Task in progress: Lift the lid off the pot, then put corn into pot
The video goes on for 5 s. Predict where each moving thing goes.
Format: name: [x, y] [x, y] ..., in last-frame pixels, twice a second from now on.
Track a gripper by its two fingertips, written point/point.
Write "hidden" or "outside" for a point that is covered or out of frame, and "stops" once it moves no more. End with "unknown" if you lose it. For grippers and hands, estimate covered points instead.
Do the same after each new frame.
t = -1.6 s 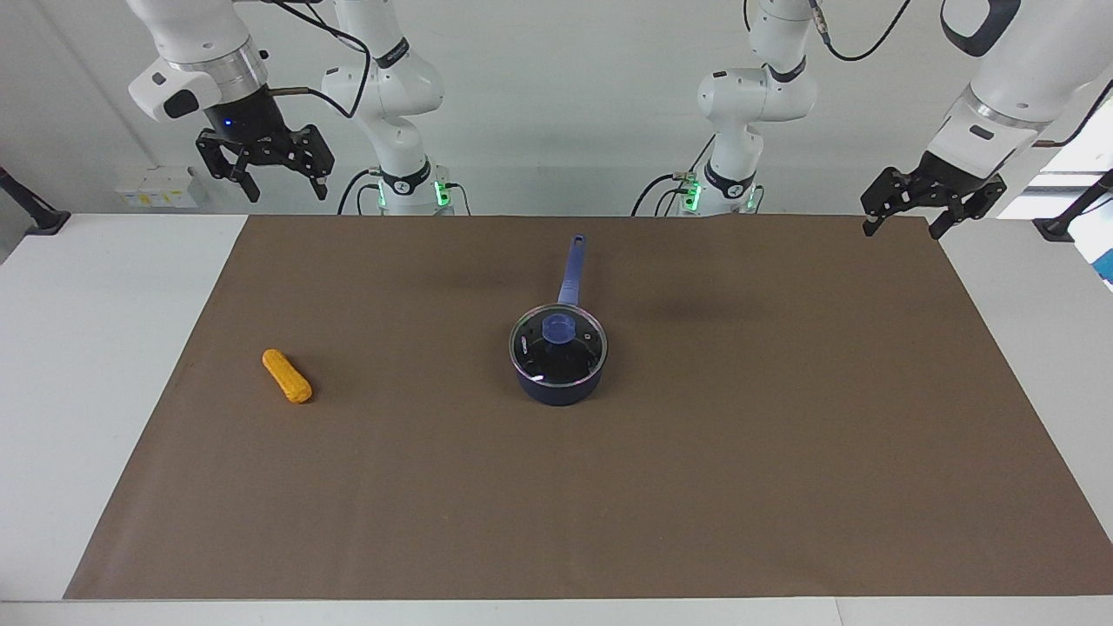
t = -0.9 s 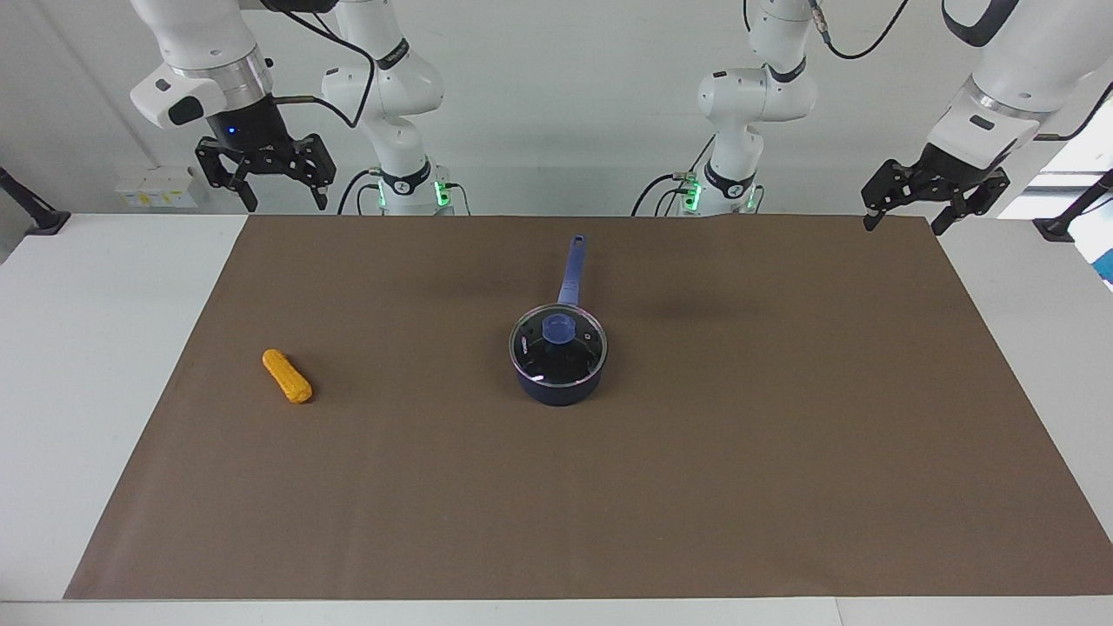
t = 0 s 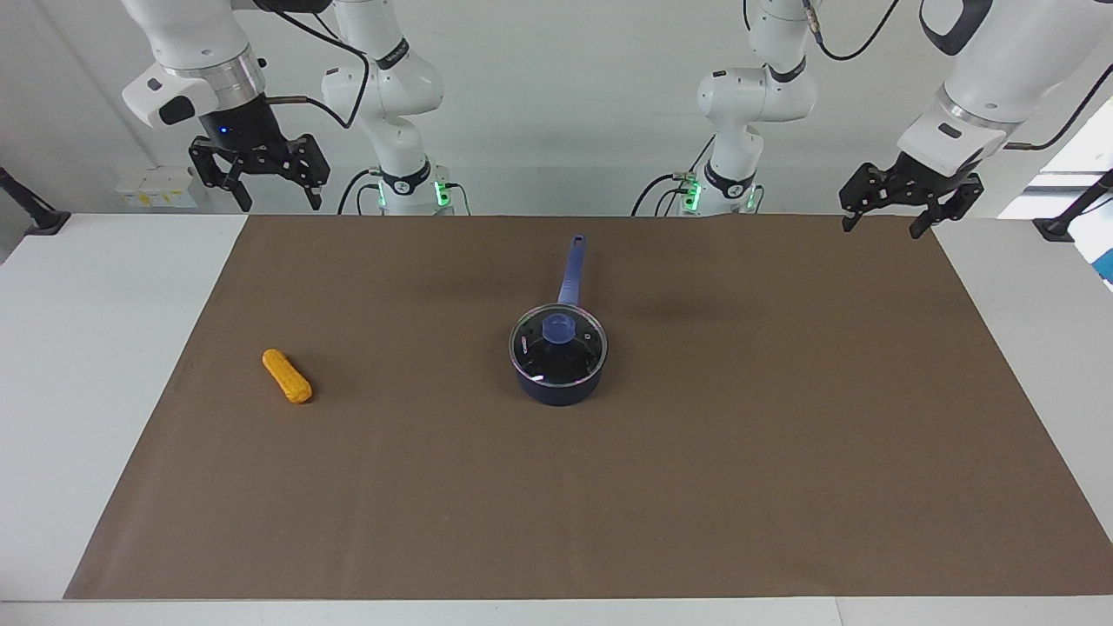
yellow corn cob: [287, 376] [287, 376] [287, 376] [287, 376] [287, 376] [287, 376] [287, 376] [286, 378] [281, 381] [284, 375] [308, 356]
glass lid with blue knob: [558, 344] [558, 344] [558, 344] [558, 344] [558, 344] [558, 344] [558, 344] [559, 344] [569, 340] [620, 332] [713, 342]
robot's left gripper: [851, 227]/[914, 233] [786, 249]/[847, 257] [713, 279]/[770, 284] [623, 298]/[677, 300] [572, 308]/[624, 309] [551, 324]/[603, 322] [532, 331]/[582, 329] [543, 334]/[574, 333] [551, 328]/[583, 326] [597, 314]/[632, 310] [700, 331]/[736, 328]
robot's right gripper: [250, 206]/[314, 205] [249, 206]/[314, 205] [237, 204]/[301, 204] [261, 283]/[322, 276] [257, 361]/[311, 342] [243, 395]/[286, 364] [255, 398]/[296, 365] [265, 394]/[295, 371] [277, 388]/[293, 377] [273, 379]/[294, 371] [300, 358]/[321, 354]

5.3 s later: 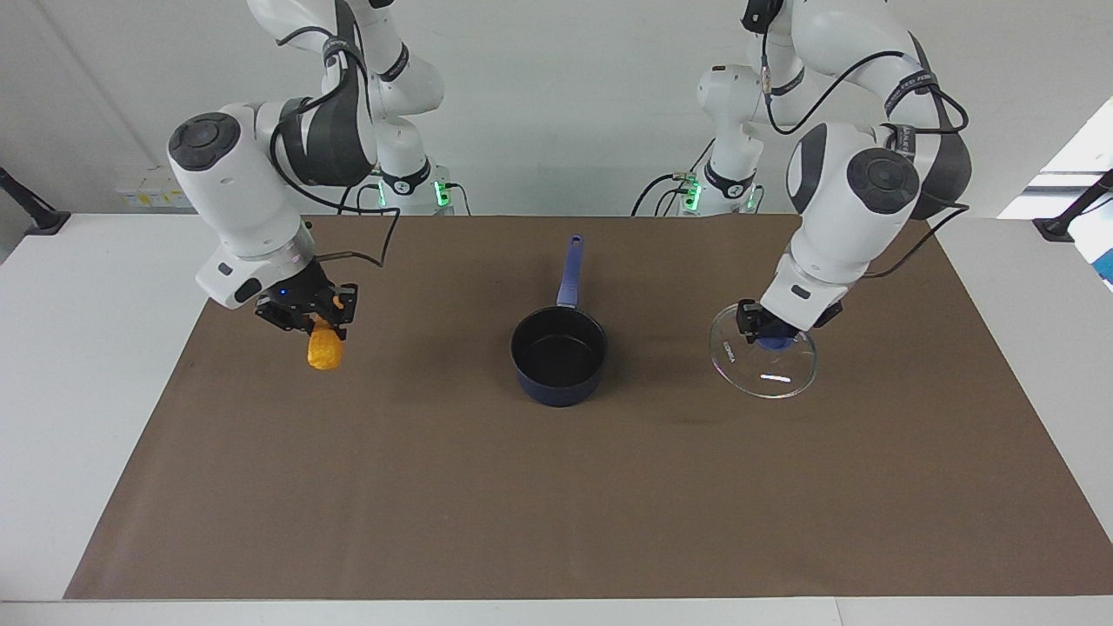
yellow corn cob: [323, 343] [406, 319] [480, 315] [532, 333] [562, 346] [569, 353] [564, 356] [563, 358] stops
glass lid with blue knob: [763, 349] [793, 335] [810, 327] stops
robot's left gripper: [751, 339]/[785, 336] [779, 331]/[810, 328] [802, 319]/[830, 317] [801, 318]/[840, 316] [808, 321]/[855, 319] [794, 329]/[843, 329] [815, 305]/[868, 305] [833, 269]/[889, 270] [836, 248]/[893, 250] stops
robot's right gripper: [320, 337]/[342, 334] [410, 310]/[432, 306] [485, 312]/[506, 307] [525, 341]/[543, 332] [553, 350]/[569, 339] [553, 359]/[568, 348] [551, 359]/[565, 349] [549, 361]/[563, 351] [540, 364]/[571, 345] [486, 335]/[535, 312] [376, 314]/[438, 298]

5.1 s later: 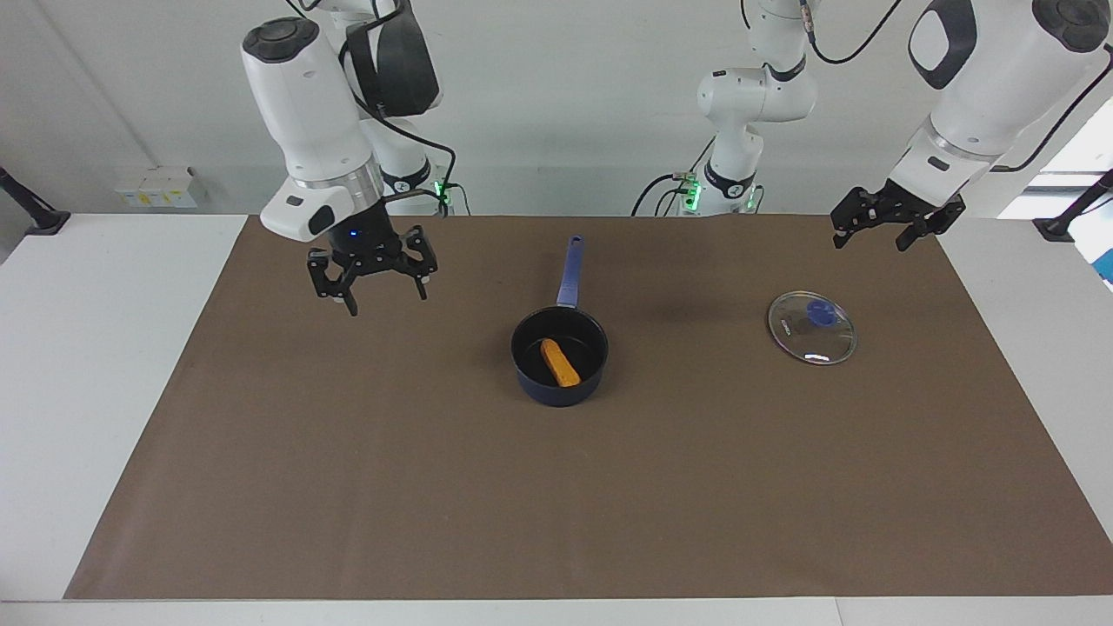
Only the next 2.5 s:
robot's right gripper: [358, 310]/[421, 296] [282, 264]/[347, 257] [223, 214]/[290, 213] [227, 180]/[290, 179] [215, 206]/[281, 202] [227, 207]/[294, 200]

